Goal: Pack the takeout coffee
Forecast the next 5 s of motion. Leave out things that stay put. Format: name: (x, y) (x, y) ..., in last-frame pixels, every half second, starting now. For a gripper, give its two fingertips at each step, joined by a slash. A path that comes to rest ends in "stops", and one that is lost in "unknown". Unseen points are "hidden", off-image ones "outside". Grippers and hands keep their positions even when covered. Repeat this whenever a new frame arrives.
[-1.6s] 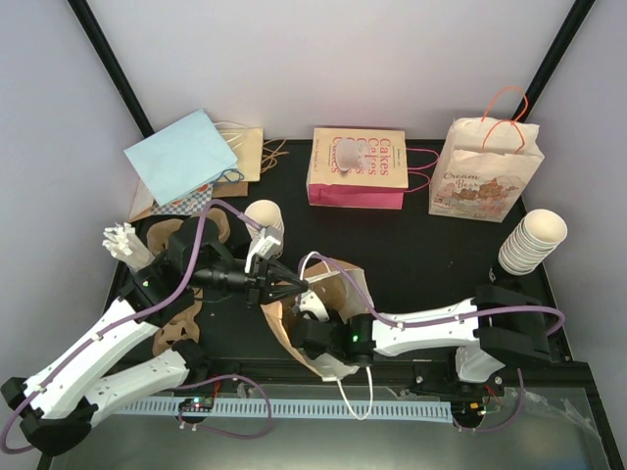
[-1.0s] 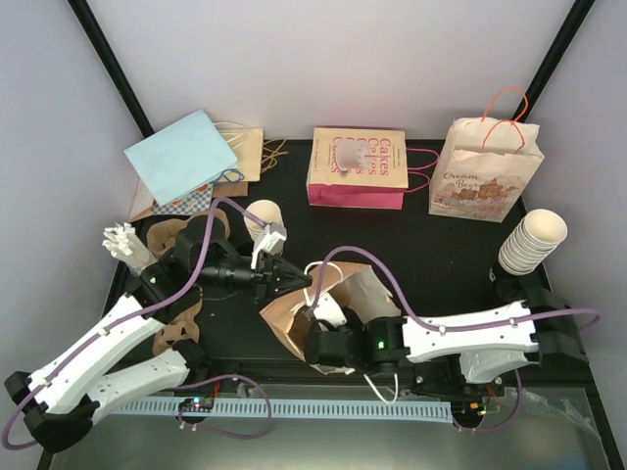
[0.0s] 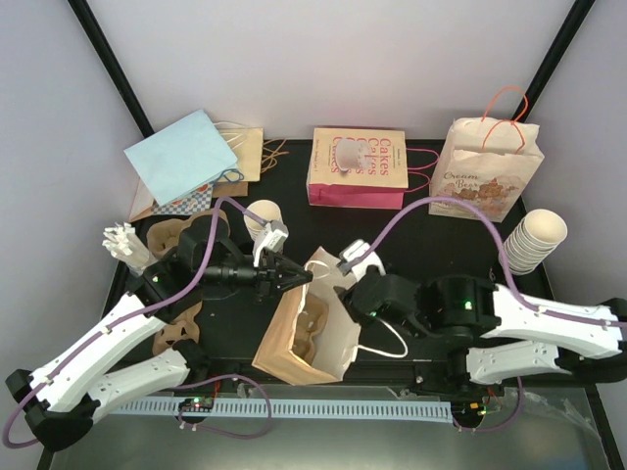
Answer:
brown paper bag with white handles: (309, 320) (309, 316) (310, 312) (336, 269) (335, 269) (333, 277) (334, 271) (334, 258) (332, 251) stops
brown pulp cup carrier: (308, 330) (308, 326) (309, 321) (331, 271) (330, 259) hidden (330, 267) (329, 266) stops
robot's left gripper: (311, 276)/(311, 276) (310, 277)/(310, 277) (305, 273)/(305, 273) (328, 217)/(328, 217) (339, 228)/(339, 228) (337, 257)/(337, 257) (331, 230)/(331, 230) (321, 201)/(321, 201) (316, 195)/(316, 195) (313, 194)/(313, 194) (309, 194)/(313, 196)
robot's right gripper: (337, 288)/(357, 270) (338, 282)/(357, 262) (341, 266)/(342, 265) (391, 238)/(391, 238) (391, 269)/(391, 269) (376, 293)/(388, 288) (379, 264)/(391, 260) (382, 244)/(403, 237) (380, 226)/(406, 220) (374, 216)/(396, 217) (382, 221)/(383, 221)

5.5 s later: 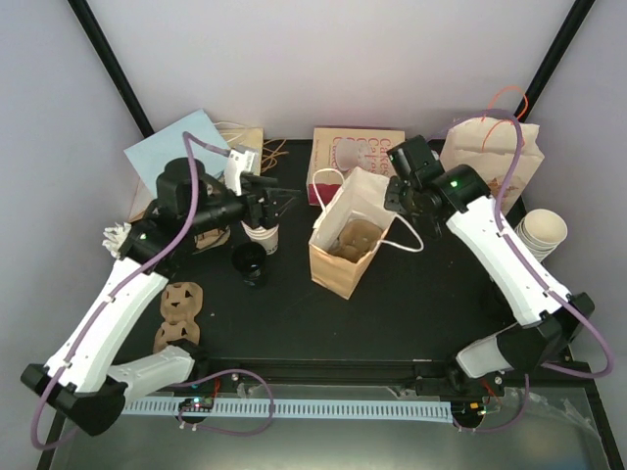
brown paper bag with white handles: (351, 233) (360, 226) stops
robot's left gripper: (276, 183)/(299, 194) (249, 195)/(278, 207) (229, 222)/(261, 232) (217, 241)/(250, 251) (214, 254)/(249, 261) (215, 261)/(250, 268) (218, 268)/(252, 273) (220, 274)/(254, 277) (221, 270)/(248, 268) (213, 253)/(237, 250) (211, 248)/(236, 245)
robot's right gripper: (403, 198)/(403, 198) (412, 182)/(426, 186) (416, 163)/(456, 172) (432, 195)/(473, 200) (424, 238)/(463, 243) (415, 261)/(447, 272) (402, 269)/(432, 279) (386, 277)/(414, 286) (381, 285)/(409, 292) (380, 289)/(407, 293) (376, 290)/(403, 292)

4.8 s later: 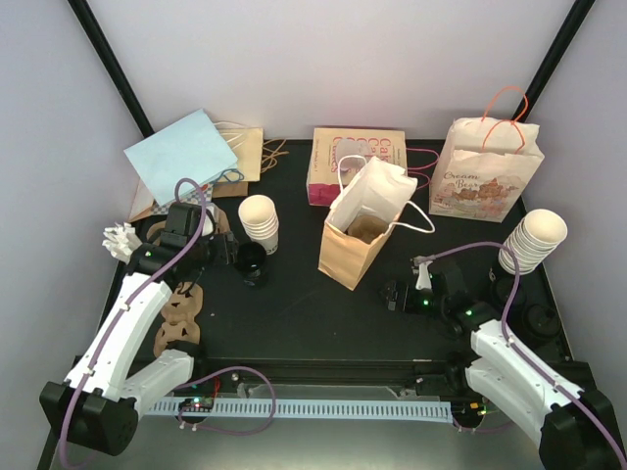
robot's left gripper: (212, 249)/(237, 245) (211, 242)/(235, 238) (214, 235)/(237, 231) (221, 228)/(241, 225) (225, 229)/(240, 226) (216, 221)/(231, 217) (218, 210)/(235, 206) (229, 212)/(238, 209) (233, 211)/(241, 208) (236, 212)/(245, 210) (241, 214)/(242, 213)

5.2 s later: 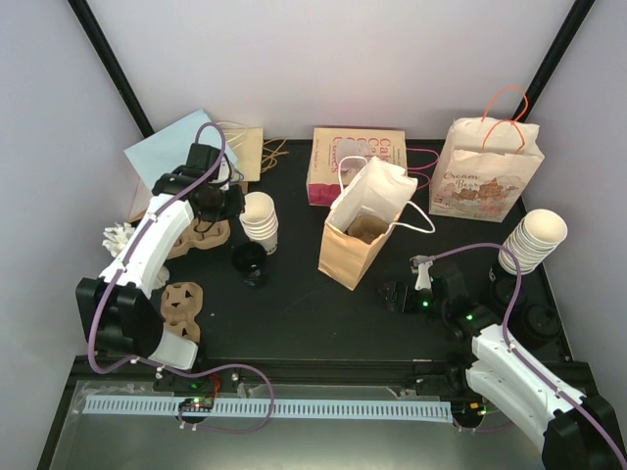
white paper cup: (259, 212) (259, 209) (259, 209) (261, 211) (259, 213) (271, 270) (290, 298) (298, 304) (299, 304) (301, 306) (304, 310)
robot's left gripper: (240, 210)/(241, 209) (239, 206)/(239, 206) (239, 205)/(239, 205) (242, 202)/(242, 202) (234, 196)/(234, 196) (245, 264)/(246, 264) (274, 294)/(274, 294) stops
robot's right gripper: (376, 289)/(401, 290) (376, 289)/(401, 290) (376, 289)/(401, 290) (376, 289)/(401, 290) (375, 290)/(401, 290) (375, 290)/(401, 290) (375, 290)/(402, 294) (378, 279)/(395, 284) (374, 274)/(385, 279) (362, 263)/(373, 267) (354, 245)/(366, 250)

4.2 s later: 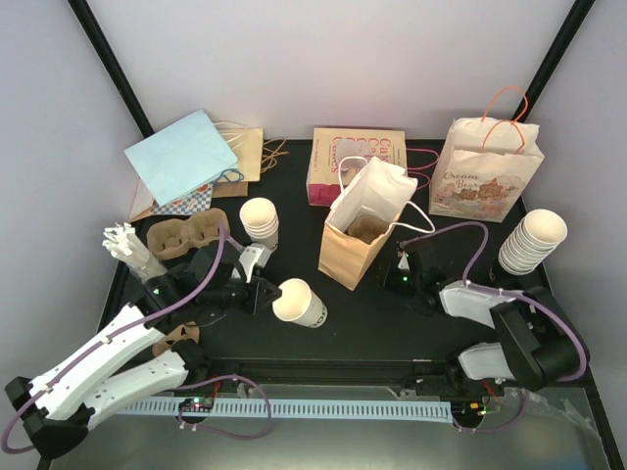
brown paper bag with white handles: (363, 223) (360, 218) (356, 213) (353, 209) stops
brown pulp cup carrier: (362, 235) (358, 232) (353, 228) stops
white paper cup: (299, 304) (302, 308) (305, 312) (310, 316) (320, 316) (327, 307) (325, 305) (324, 302) (320, 302) stops
robot's left gripper: (280, 293)/(280, 293) (277, 293)/(277, 293) (276, 298)/(276, 298) (294, 304)/(294, 304) (306, 306)/(306, 306) (312, 295)/(312, 295) (309, 293)/(310, 293) (308, 291)/(310, 291) (302, 284)/(312, 287) (270, 277)/(299, 283) (259, 289)/(293, 295)
robot's right gripper: (369, 273)/(380, 277) (358, 255)/(369, 260) (357, 243)/(369, 248) (369, 246)/(383, 250) (380, 258)/(397, 260) (379, 266)/(408, 267) (382, 267)/(411, 267) (382, 268)/(412, 269) (382, 270)/(413, 271) (383, 263)/(415, 266) (376, 272)/(406, 274)

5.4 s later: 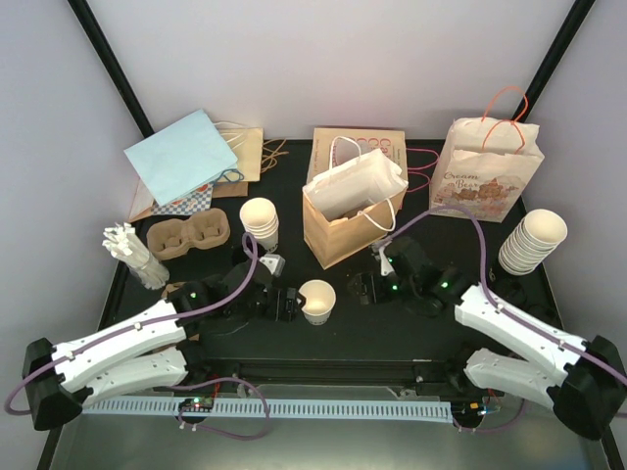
white paper cup: (316, 302) (317, 302) (318, 302) (321, 301) (328, 297) stops
robot's left gripper: (273, 295)/(304, 300) (280, 299)/(309, 303) (288, 301)/(306, 304) (305, 296)/(307, 297) (308, 290)/(314, 290) (301, 287)/(316, 288) (282, 278)/(306, 281) (262, 275)/(295, 279) (260, 280)/(292, 287) (261, 284)/(293, 291) (261, 285)/(293, 292)
robot's right gripper: (349, 287)/(376, 281) (341, 286)/(371, 277) (353, 278)/(387, 270) (359, 276)/(394, 269) (365, 274)/(402, 268) (378, 269)/(416, 267) (389, 267)/(428, 270) (435, 255)/(472, 273) (491, 252)/(520, 284) (501, 265)/(526, 299) (495, 266)/(519, 299)

